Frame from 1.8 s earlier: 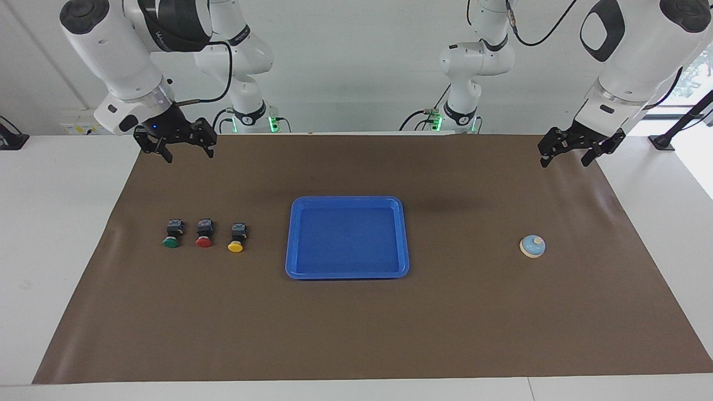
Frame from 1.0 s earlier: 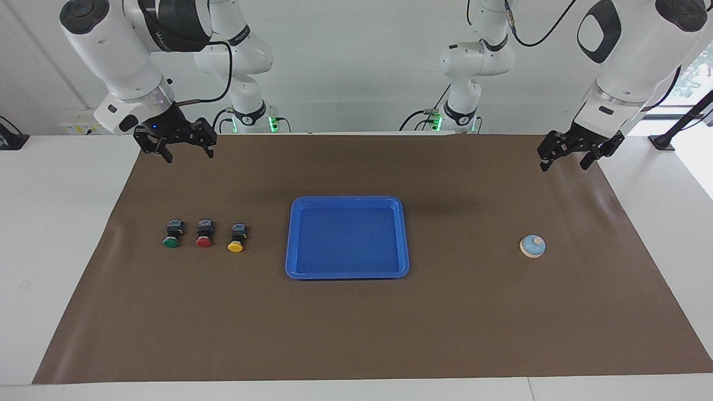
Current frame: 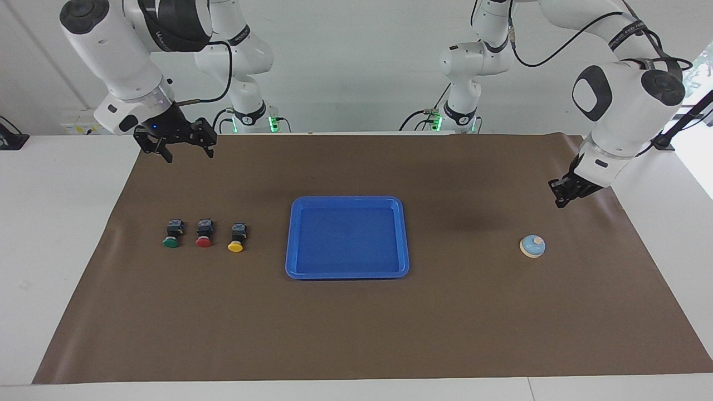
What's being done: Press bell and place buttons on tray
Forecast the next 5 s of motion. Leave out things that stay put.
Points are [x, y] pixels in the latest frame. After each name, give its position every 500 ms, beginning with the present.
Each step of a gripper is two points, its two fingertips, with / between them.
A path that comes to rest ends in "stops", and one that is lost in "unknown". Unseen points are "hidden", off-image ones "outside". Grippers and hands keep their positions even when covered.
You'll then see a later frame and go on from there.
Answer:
robot's left gripper: [562, 202]/[562, 202] [557, 222]/[557, 221] [549, 236]/[549, 236] [543, 240]/[544, 240] [552, 219]/[560, 218] [548, 168]/[582, 166] [542, 153]/[578, 152] stops
robot's right gripper: [171, 159]/[209, 154] [171, 159]/[209, 154] [171, 159]/[209, 154] [171, 159]/[209, 154] [171, 159]/[209, 154] [171, 159]/[209, 154] [171, 159]/[209, 154] [171, 159]/[209, 154] [171, 159]/[209, 154] [165, 159]/[203, 155] [146, 196]/[182, 195]

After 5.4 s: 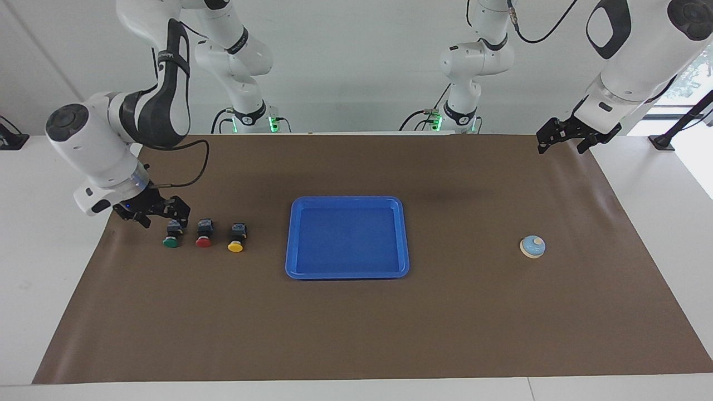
green push button: [173, 233] [173, 233] [173, 233] [173, 233] [173, 233] [177, 234] [226, 234] [301, 236] [315, 243] stops
robot's right gripper: [149, 229]/[183, 229] [151, 229]/[182, 231] [154, 230]/[185, 231] [154, 229]/[185, 227] [158, 227]/[182, 227] [161, 230]/[175, 229] [226, 228]/[242, 228] [303, 230]/[316, 231] [307, 237]/[322, 238] [246, 237]/[280, 239] [176, 242]/[210, 241]

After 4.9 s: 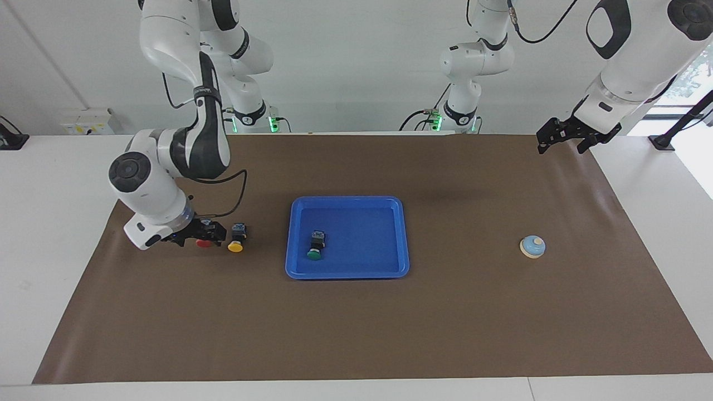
red push button: [204, 233] [204, 233] [204, 233] [207, 234] [232, 233] [303, 230] [348, 237] [351, 241] stops
robot's right gripper: [181, 243]/[215, 242] [186, 236]/[217, 235] [192, 234]/[223, 232] [202, 234]/[215, 233] [200, 235]/[215, 234] [305, 229]/[319, 231] [343, 240]/[356, 241] [338, 240]/[359, 244] [266, 241]/[299, 244] [226, 239]/[258, 241] [229, 232]/[259, 233]

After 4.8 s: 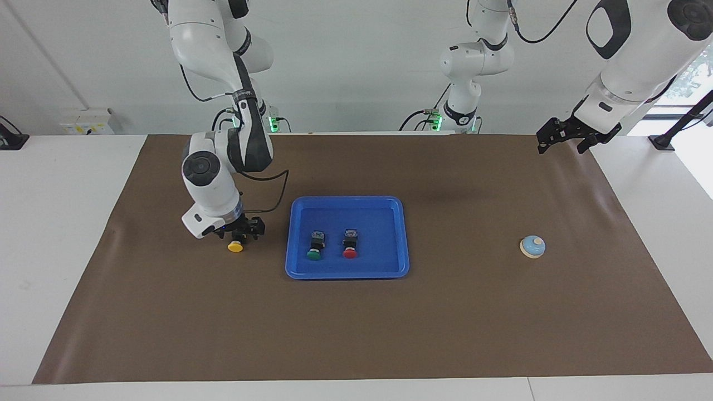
yellow push button: [237, 237] [237, 237] [236, 237] [266, 235] [344, 230] [369, 231] stops
robot's right gripper: [223, 235]/[254, 237] [230, 232]/[259, 234] [232, 235]/[245, 236] [259, 233]/[273, 233] [351, 227]/[365, 228] [365, 228]/[378, 229] [359, 227]/[380, 229] [310, 220]/[344, 221] [209, 180]/[248, 179] [175, 161]/[213, 161] [162, 167]/[200, 167]

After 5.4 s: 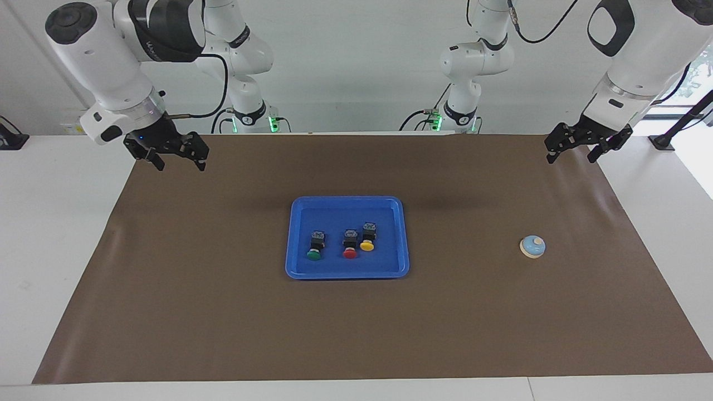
robot's left gripper: [554, 158]/[592, 157] [555, 159]/[593, 157] [555, 159]/[593, 157] [559, 161]/[589, 159] [566, 182]/[567, 181] [559, 215]/[560, 215] [545, 233]/[545, 233] [538, 233]/[538, 233] [548, 203]/[565, 203] [548, 160]/[584, 159] [545, 148]/[582, 146]

